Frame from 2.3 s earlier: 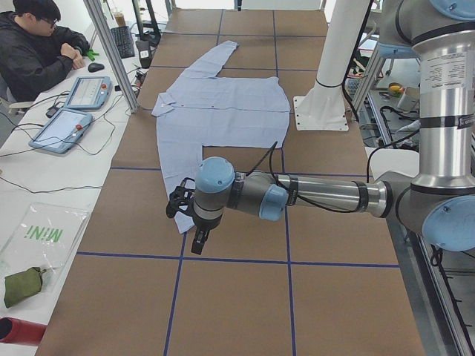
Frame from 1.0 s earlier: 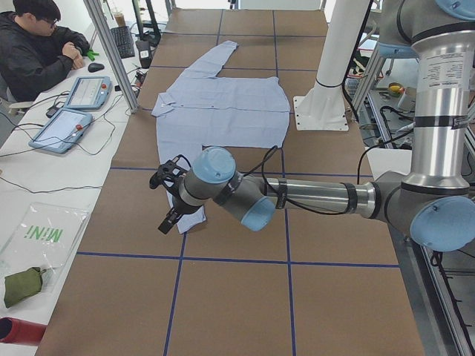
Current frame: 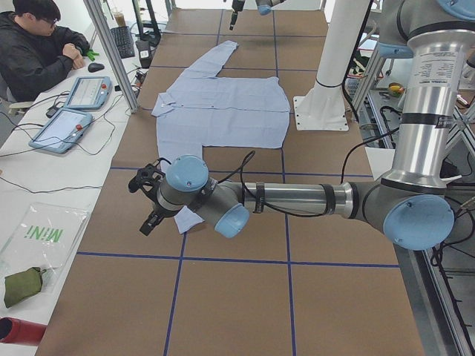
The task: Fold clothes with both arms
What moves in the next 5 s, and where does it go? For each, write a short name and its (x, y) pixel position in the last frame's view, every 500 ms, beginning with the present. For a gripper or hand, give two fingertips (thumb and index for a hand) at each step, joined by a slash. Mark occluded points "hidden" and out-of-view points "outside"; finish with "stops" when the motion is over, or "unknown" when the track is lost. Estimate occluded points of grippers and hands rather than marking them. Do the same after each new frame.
robot's right gripper: (230, 30)/(231, 25) (233, 38)/(234, 34) (237, 44)/(238, 39) (236, 46)/(237, 42) (236, 45)/(236, 44) (235, 42)/(235, 42) (226, 39)/(226, 39) (206, 53)/(206, 53) (194, 78)/(194, 78) (196, 99)/(196, 99) (201, 111)/(201, 110)

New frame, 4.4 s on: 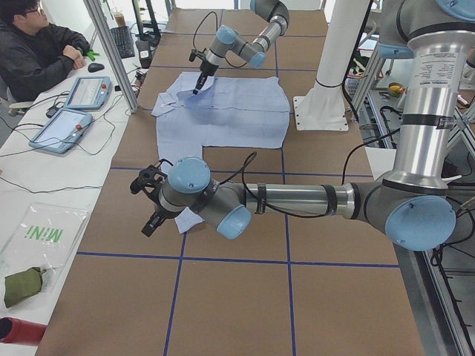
hand on the right: (70, 47)/(64, 51) (70, 47)/(64, 51) (70, 47)/(64, 51) (70, 47)/(64, 51) (70, 47)/(64, 51) (70, 47)/(64, 51) (70, 47)/(64, 51) (70, 47)/(64, 51) (60, 37)/(54, 36) (49, 24)/(42, 18) (44, 16)/(38, 7)
robot's left gripper: (150, 229)/(168, 208) (150, 231)/(169, 209) (150, 230)/(169, 209) (156, 224)/(173, 204) (171, 231)/(181, 209) (188, 231)/(192, 210) (195, 228)/(199, 207) (200, 225)/(203, 207) (202, 217)/(202, 213) (200, 194)/(200, 193) (187, 151)/(187, 150)
robot's right gripper: (194, 95)/(194, 95) (200, 109)/(200, 109) (200, 111)/(201, 106) (189, 82)/(191, 72) (190, 46)/(190, 38) (197, 38)/(196, 30) stops

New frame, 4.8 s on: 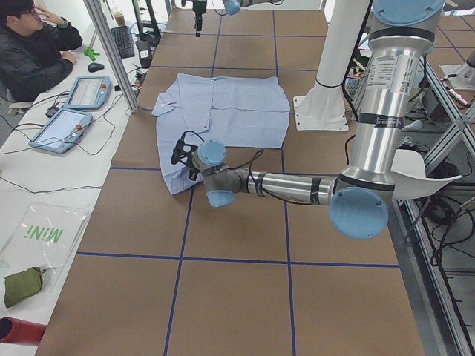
light blue shirt: (215, 121) (218, 117) (220, 114) stops
hand on the right: (42, 16)/(35, 7) (48, 14)/(42, 6) (53, 13)/(49, 4) (53, 12)/(48, 3) (52, 11)/(47, 3) (51, 10)/(46, 2) (50, 9)/(44, 2) (50, 10)/(44, 2) (50, 11)/(43, 2) (49, 16)/(43, 9) (48, 19)/(41, 12)
robot's left gripper: (194, 171)/(194, 171) (184, 119)/(184, 119) (194, 95)/(194, 94) (200, 78)/(200, 78) (206, 76)/(206, 76) (210, 83)/(212, 71) (210, 101)/(216, 86) (219, 122)/(226, 106) (251, 131)/(254, 114) (269, 141)/(269, 125) (272, 148)/(272, 133)
robot's right gripper: (197, 37)/(196, 29) (197, 36)/(196, 29) (197, 36)/(197, 29) (198, 36)/(197, 29) (199, 37)/(198, 30) (200, 40)/(199, 33) (210, 52)/(211, 45) (242, 65)/(243, 58) (262, 69)/(263, 62) stops

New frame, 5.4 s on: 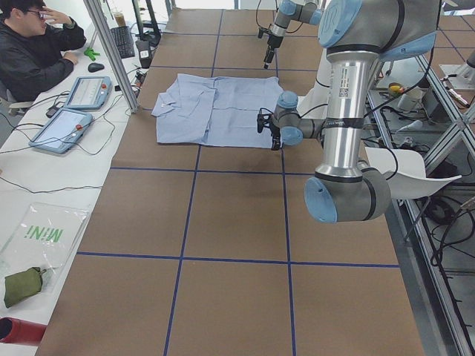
robot's left gripper: (273, 150)/(272, 137) (276, 149)/(276, 139) (278, 149)/(278, 139) (278, 149)/(278, 140) (278, 148)/(278, 140) (279, 149)/(279, 140) (279, 144)/(279, 143) (279, 142)/(279, 142) stops
robot's right gripper: (265, 68)/(265, 62) (266, 69)/(265, 63) (266, 69)/(266, 63) (266, 69)/(266, 63) (266, 69)/(266, 63) (266, 69)/(266, 63) (267, 70)/(266, 63) (268, 71)/(268, 65) (272, 76)/(272, 70) (276, 79)/(276, 75) (276, 80)/(276, 76)

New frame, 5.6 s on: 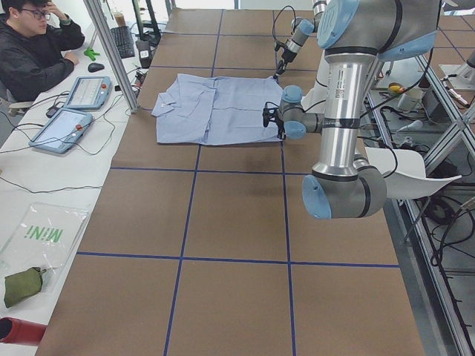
light blue shirt: (222, 111) (221, 106) (231, 109) (227, 116) (221, 116) (216, 116) stops
robot's left gripper: (279, 137)/(279, 137) (285, 122)/(285, 121) (300, 97)/(300, 97) (274, 109)/(274, 109) (234, 116)/(234, 116) (211, 112)/(211, 112) (204, 119)/(204, 119) (200, 123)/(200, 123) (196, 133)/(196, 133) (192, 137)/(192, 137) (192, 138)/(192, 138)
robot's right gripper: (274, 78)/(274, 78) (277, 72)/(277, 72) (284, 60)/(284, 60) (264, 61)/(264, 61) (231, 64)/(232, 64) (209, 57)/(209, 57) (203, 56)/(203, 56) (200, 57)/(200, 57) (198, 71)/(198, 71) stops

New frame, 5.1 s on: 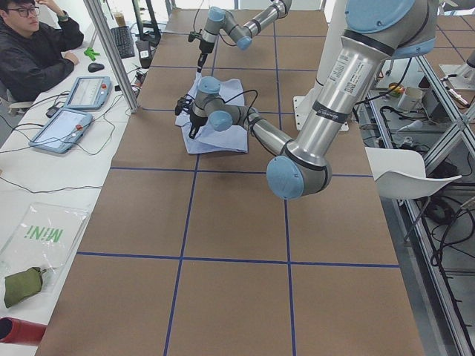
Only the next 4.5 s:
light blue shirt: (213, 116) (213, 116) (213, 116) (213, 116) (213, 116) (213, 116) (213, 116) (212, 117) (206, 120) (199, 124)
robot's left gripper: (192, 138)/(192, 138) (190, 137)/(196, 125) (212, 136)/(217, 120) (233, 144)/(236, 128) (238, 150)/(240, 135) (242, 151)/(243, 139) (243, 149)/(243, 143) (239, 144)/(239, 144) (212, 155)/(212, 155) (177, 160)/(177, 159)
robot's right gripper: (198, 71)/(198, 71) (196, 68)/(198, 64) (197, 65)/(199, 59) stops

